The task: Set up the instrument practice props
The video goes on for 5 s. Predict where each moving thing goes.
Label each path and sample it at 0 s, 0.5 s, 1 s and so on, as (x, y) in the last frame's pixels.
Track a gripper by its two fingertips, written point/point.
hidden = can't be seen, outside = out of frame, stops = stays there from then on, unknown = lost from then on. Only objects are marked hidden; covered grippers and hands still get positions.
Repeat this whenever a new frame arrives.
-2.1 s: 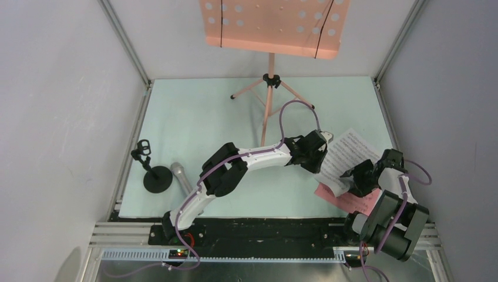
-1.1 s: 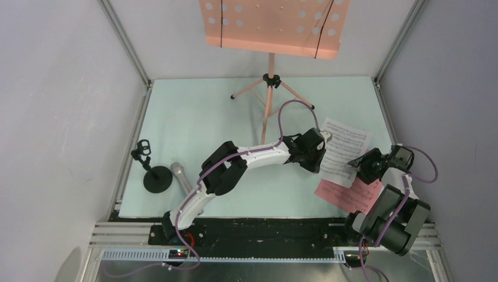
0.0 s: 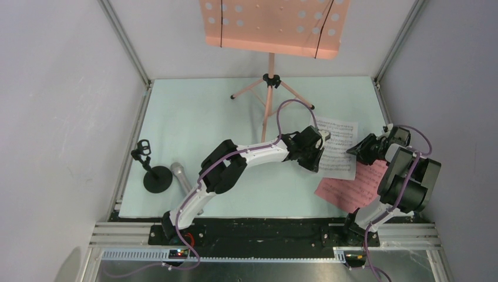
white sheet of music: (335, 149) (329, 147) (327, 145) (339, 130) (334, 120) (320, 99) (306, 64) (306, 55) (304, 57) (300, 58) (294, 60)
robot's left gripper: (315, 170)/(317, 171) (315, 170)/(317, 171) (313, 168)/(319, 171) (291, 135)/(307, 141) (273, 97)/(293, 104) (259, 73)/(274, 69) (256, 69)/(270, 66) (263, 67)/(277, 65) (273, 59)/(283, 57) (273, 58)/(275, 58) (273, 55)/(273, 55)
robot's right gripper: (347, 151)/(351, 155) (346, 145)/(350, 149) (345, 141)/(345, 141) (357, 115)/(357, 115) (351, 95)/(351, 95) (346, 89)/(346, 89) (342, 64)/(342, 64) (340, 53)/(340, 53) (337, 54)/(337, 54) (333, 59)/(333, 59) (329, 57)/(329, 57)

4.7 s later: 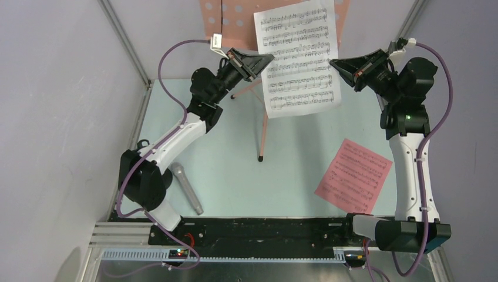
white sheet of music: (298, 59) (290, 60) (287, 46) (286, 28) (286, 18) (288, 15) (291, 14) (293, 14) (302, 14) (311, 13) (315, 16)
robot's left gripper: (272, 55)/(273, 55) (269, 57)/(269, 57) (245, 24)/(245, 24) outside outside outside outside outside outside outside outside
robot's right gripper: (332, 61)/(332, 61) (334, 49)/(338, 55) (327, 40)/(335, 42) (320, 27)/(327, 28) (316, 26)/(318, 26) (323, 17)/(323, 17) (325, 20)/(325, 20) (326, 21)/(326, 21) (322, 22)/(322, 22) stops

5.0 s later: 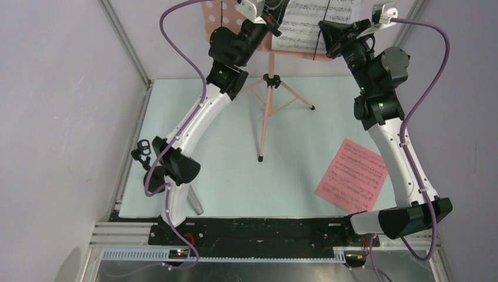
robot's left gripper: outside outside outside outside outside/(285, 6) (246, 55)/(268, 67) (246, 101)/(265, 111) (250, 114)/(268, 124) (249, 114)/(267, 125) (248, 116)/(266, 127) (247, 117)/(265, 128)
robot's right gripper: (321, 21)/(321, 21) (319, 21)/(319, 21) (315, 22)/(319, 21) (314, 27)/(328, 25) (347, 47)/(365, 51) (373, 106)/(387, 121) (372, 146)/(383, 164) (371, 162)/(384, 177) (368, 163)/(383, 176) (373, 167)/(389, 178) (358, 157)/(376, 168)

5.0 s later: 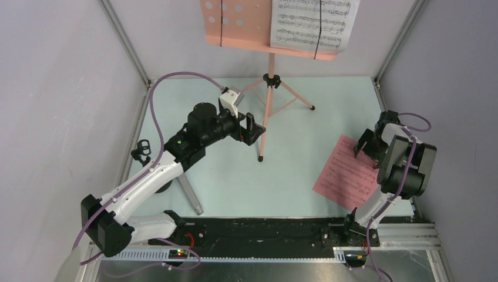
pink sheet of music: (351, 173) (350, 173) (350, 173) (350, 173) (349, 174) (339, 174) (329, 175) (312, 166) (307, 163) (306, 163) (289, 164)
robot's left gripper: (247, 117)/(265, 128) (247, 118)/(265, 130) (246, 123)/(264, 134) (243, 131)/(261, 143) (241, 131)/(258, 142) (241, 131)/(259, 142) (256, 148)/(271, 161) (265, 156)/(279, 169) (275, 153)/(283, 159) (280, 154)/(280, 154) (268, 150)/(268, 150)
robot's right gripper: (356, 156)/(374, 167) (336, 152)/(353, 156) (313, 159)/(335, 163) (311, 176)/(331, 181) (314, 183)/(323, 187) (319, 185)/(319, 186) (304, 176)/(305, 176) (287, 152)/(287, 152) (284, 144)/(284, 144) (283, 138)/(284, 148) (290, 114)/(294, 127)

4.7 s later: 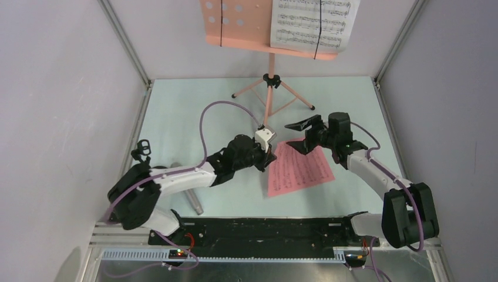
pink sheet of music: (300, 166) (279, 163) (257, 160) (256, 163) (256, 163) (258, 153) (254, 120) (241, 68) (240, 33) (258, 12) (266, 11)
robot's left gripper: (276, 157)/(276, 157) (259, 146)/(259, 146) (244, 151)/(244, 151) (240, 155)/(240, 155) (238, 154)/(238, 154) (236, 151)/(237, 153) (210, 107)/(232, 121) (193, 67)/(224, 77) (199, 17)/(234, 18) outside outside
robot's right gripper: (286, 127)/(288, 142) (287, 110)/(294, 113) (268, 155)/(271, 140) (264, 158)/(268, 145) (262, 154)/(263, 150) (262, 149)/(262, 149) (258, 129)/(258, 129) (260, 57)/(260, 57) (260, 16)/(260, 16) outside outside

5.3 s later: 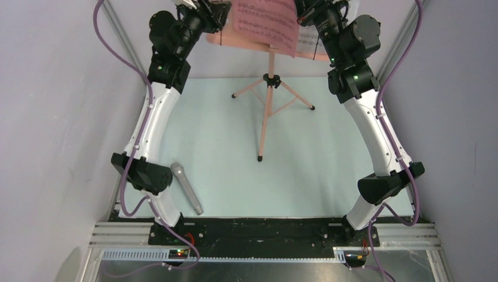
pink sheet of music: (265, 11) (263, 11) (256, 12) (239, 15) (234, 15) (232, 14) stops
robot's left gripper: (218, 1)/(229, 1) (226, 4)/(226, 4) (226, 10)/(226, 10) (225, 11)/(225, 11) (225, 12)/(225, 12) (225, 12)/(225, 12) (226, 12)/(226, 12) (226, 12)/(226, 12) (225, 12)/(228, 13) (221, 20)/(236, 25) (198, 46)/(219, 52)
robot's right gripper: outside outside outside outside outside outside outside outside outside outside (274, 2)/outside

